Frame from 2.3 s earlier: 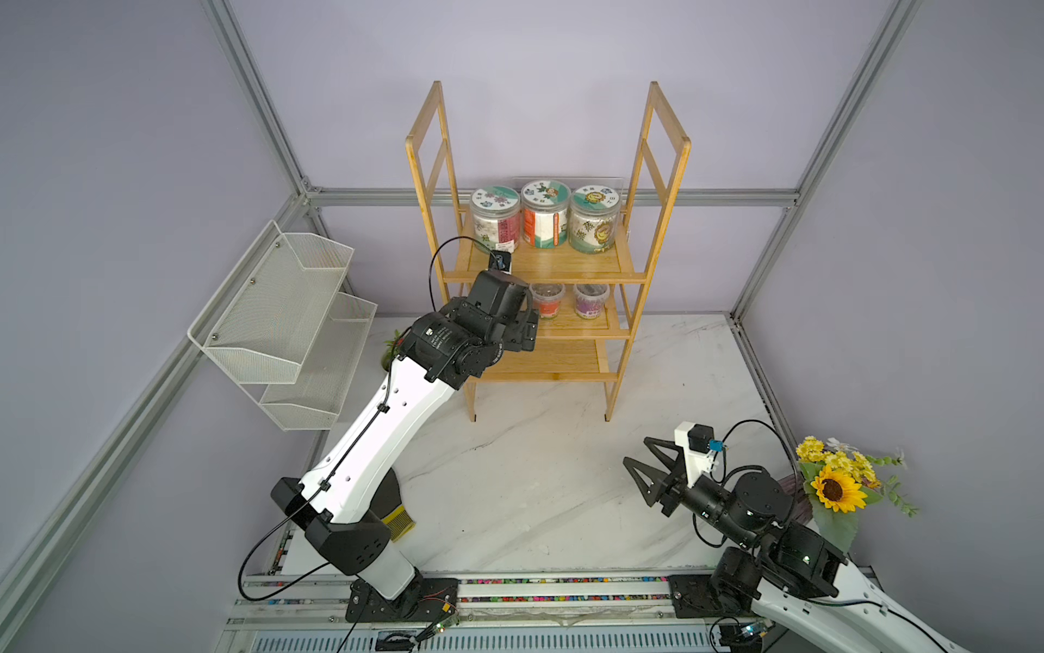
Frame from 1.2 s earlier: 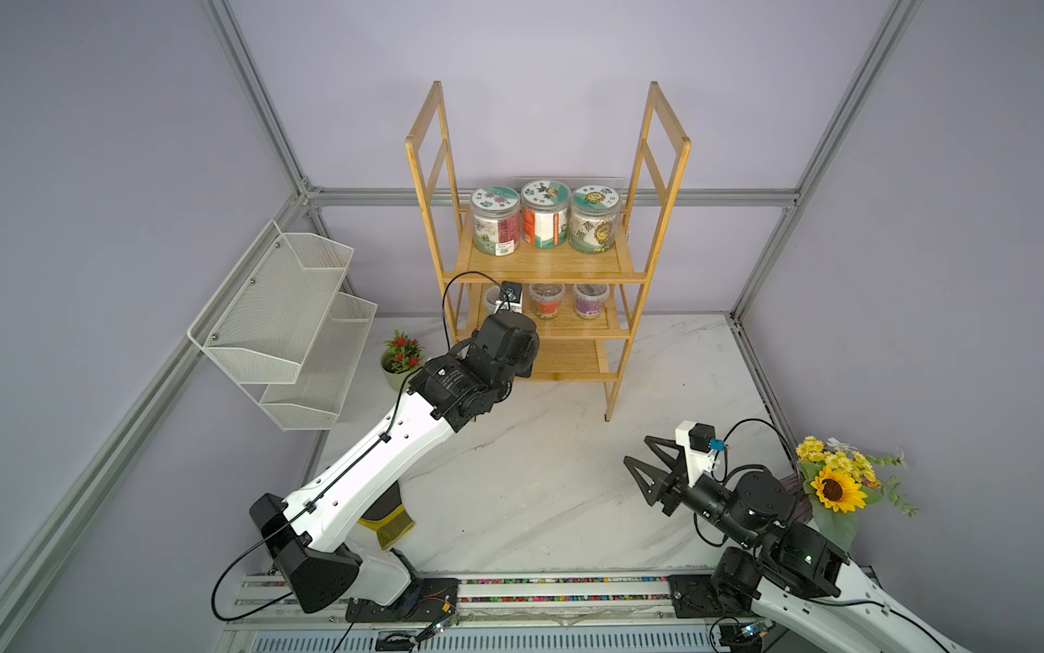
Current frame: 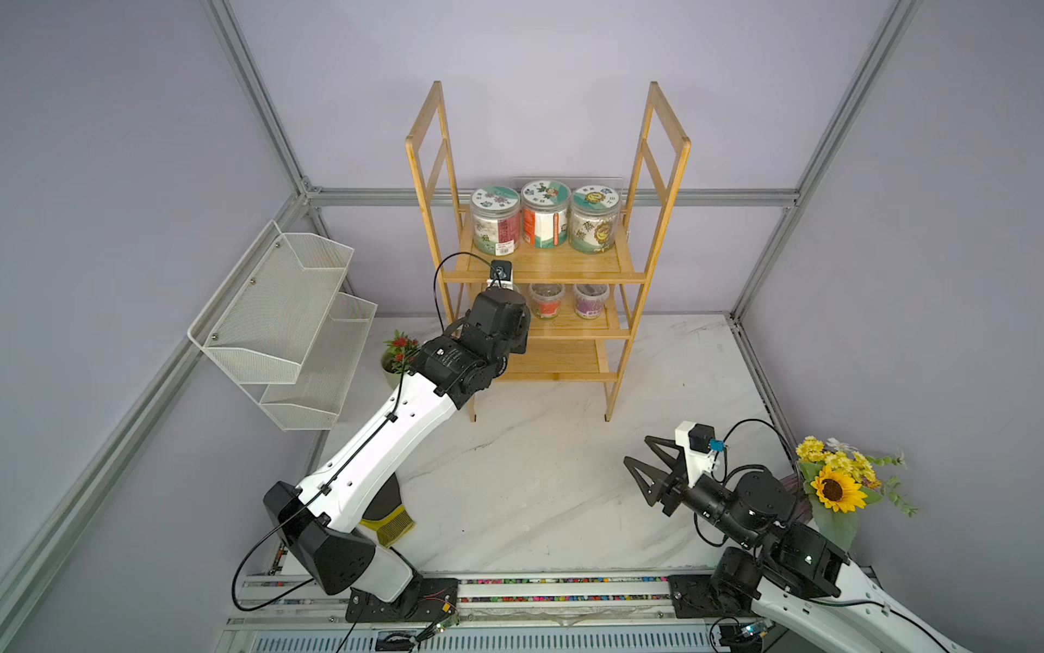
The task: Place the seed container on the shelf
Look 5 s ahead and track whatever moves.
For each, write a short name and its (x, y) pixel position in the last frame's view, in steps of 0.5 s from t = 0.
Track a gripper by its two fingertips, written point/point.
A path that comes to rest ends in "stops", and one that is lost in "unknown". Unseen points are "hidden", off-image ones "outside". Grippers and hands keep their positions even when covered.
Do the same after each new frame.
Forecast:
left gripper: (491, 309)/(525, 312) (489, 305)/(524, 309) (486, 307)/(520, 310) (485, 309)/(519, 312) (485, 309)/(519, 312) (485, 309)/(520, 312) (485, 311)/(519, 314) (485, 314)/(520, 317) (486, 316)/(520, 319) (501, 329)/(533, 335) (496, 353)/(528, 361)

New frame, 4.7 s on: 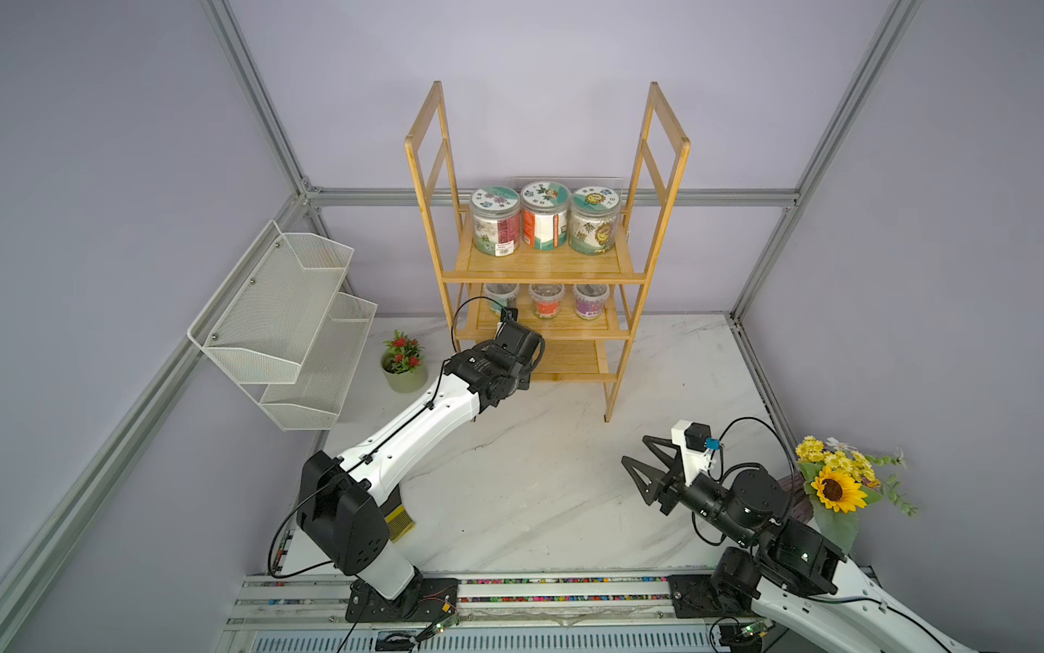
left gripper: (509, 335)/(540, 343) (488, 366)/(520, 374) (470, 364)/(508, 370) (473, 350)/(512, 353) (481, 342)/(519, 345) (467, 336)/(506, 336) (433, 357)/(473, 356) (414, 388)/(454, 390) (408, 404)/(449, 405) (394, 415)/(440, 405) (382, 420)/(429, 405)
right gripper: (621, 457)/(643, 436) (618, 457)/(639, 436) (617, 456)/(638, 436) (618, 455)/(639, 435) (619, 455)/(641, 434) (618, 455)/(639, 434) (617, 446)/(640, 427) (632, 418)/(661, 414) (662, 393)/(695, 400) (683, 388)/(721, 398) (689, 385)/(731, 397)

